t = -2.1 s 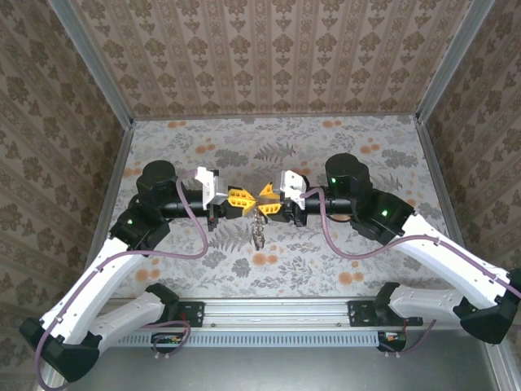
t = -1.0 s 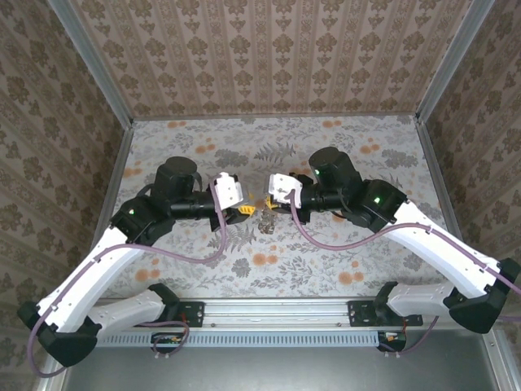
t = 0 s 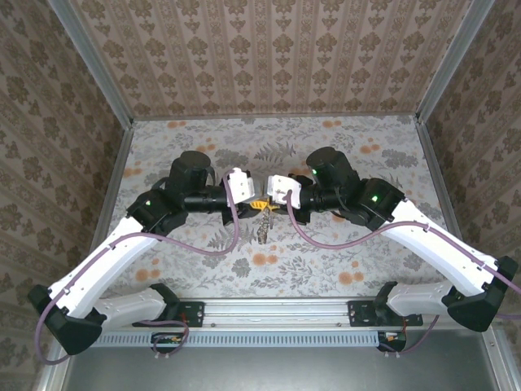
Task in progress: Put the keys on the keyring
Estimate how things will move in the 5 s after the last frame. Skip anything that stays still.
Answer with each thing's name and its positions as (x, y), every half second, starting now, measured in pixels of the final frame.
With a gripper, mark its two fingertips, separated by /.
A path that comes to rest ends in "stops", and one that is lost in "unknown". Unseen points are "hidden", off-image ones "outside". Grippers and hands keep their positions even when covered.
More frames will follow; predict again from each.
key with yellow tag: (263, 208) (263, 208) (263, 208) (261, 207) (255, 206) stops
robot's left gripper: (265, 196)/(266, 204) (265, 196)/(266, 204) (264, 199)/(265, 204) (264, 204)/(264, 204) (259, 200)/(259, 201) (258, 200)/(258, 201) (260, 197)/(261, 202) (261, 201)/(262, 201) (259, 201)/(259, 202) stops

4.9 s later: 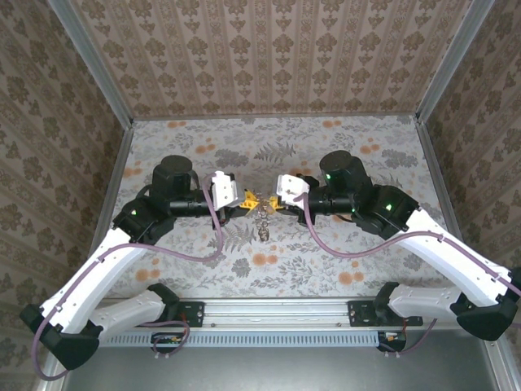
robot's right gripper: (271, 203)/(271, 202) (271, 202)/(271, 201) (276, 209)/(277, 196) (266, 206)/(267, 194) (265, 212)/(266, 201) (263, 209)/(264, 202) (266, 204)/(266, 203) stops

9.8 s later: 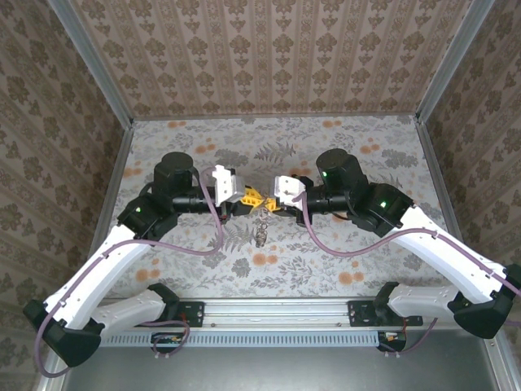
robot's left gripper: (262, 201)/(262, 201) (261, 197)/(261, 198) (259, 195)/(259, 195) (259, 195)/(259, 195) (258, 195)/(258, 195) (254, 189)/(256, 197) (260, 190)/(262, 198) (259, 196)/(259, 197) (257, 196)/(257, 196) (259, 194)/(259, 195) (261, 192)/(263, 199)
robot's right gripper: (266, 205)/(267, 204) (265, 204)/(265, 201) (268, 207)/(269, 197) (266, 200)/(267, 189) (262, 198)/(262, 197) (265, 195)/(266, 194) (265, 198)/(265, 197) (264, 199)/(265, 195) (263, 201)/(263, 196) (265, 202)/(265, 200) (267, 202)/(267, 201)

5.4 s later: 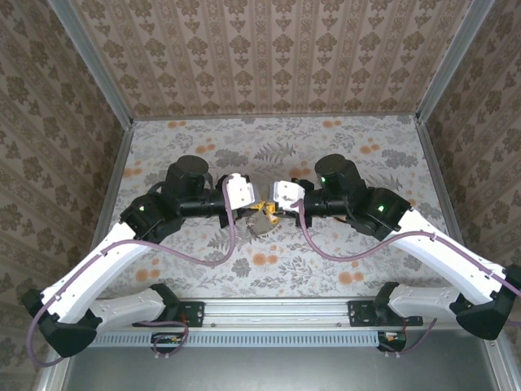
metal keyring plate with small rings: (261, 222) (260, 226) (266, 218) (262, 220) (259, 221) (259, 221) (259, 220) (256, 217) (264, 215) (248, 217) (248, 226)
key with yellow tag: (258, 208) (259, 205) (256, 204) (255, 204) (255, 203) (256, 203) (256, 204) (258, 202) (259, 201) (246, 200) (260, 200)
key with yellow tag: (272, 217) (271, 215) (270, 206) (269, 208) (268, 210) (268, 210) (268, 211) (269, 213) (271, 201) (252, 206) (265, 203)
robot's left gripper: (262, 198)/(263, 203) (261, 201)/(262, 201) (261, 197)/(261, 198) (258, 195)/(258, 195) (260, 194)/(260, 197) (264, 195)/(265, 201) (262, 195)/(263, 196) (263, 193)/(264, 194) (259, 187)/(259, 188) (245, 198)/(245, 198) (266, 199)/(266, 199)
robot's right gripper: (268, 207)/(268, 206) (268, 206)/(268, 205) (266, 203)/(266, 198) (266, 201)/(266, 200) (266, 202)/(267, 201) (267, 207)/(267, 206) (267, 205)/(267, 205) (267, 204)/(267, 203) (274, 211)/(280, 187) (288, 197)/(308, 169) (298, 192)/(324, 169)

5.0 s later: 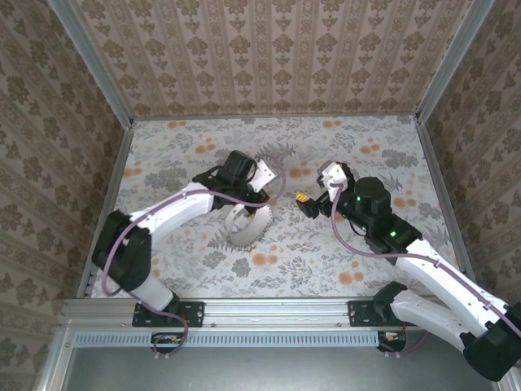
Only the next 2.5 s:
metal keyring plate with small rings: (248, 226) (261, 222) stops
key with yellow tag: (260, 200) (284, 196) stops
key with yellow tag: (265, 203) (290, 201) stops
robot's left gripper: (266, 198)/(267, 199) (281, 200)/(285, 203) (248, 173)/(270, 194) (168, 179)/(199, 179) (155, 174)/(184, 173) (150, 189)/(179, 187)
robot's right gripper: (299, 192)/(324, 169) (315, 183)/(344, 169) (326, 185)/(356, 175) (347, 183)/(376, 181) stops

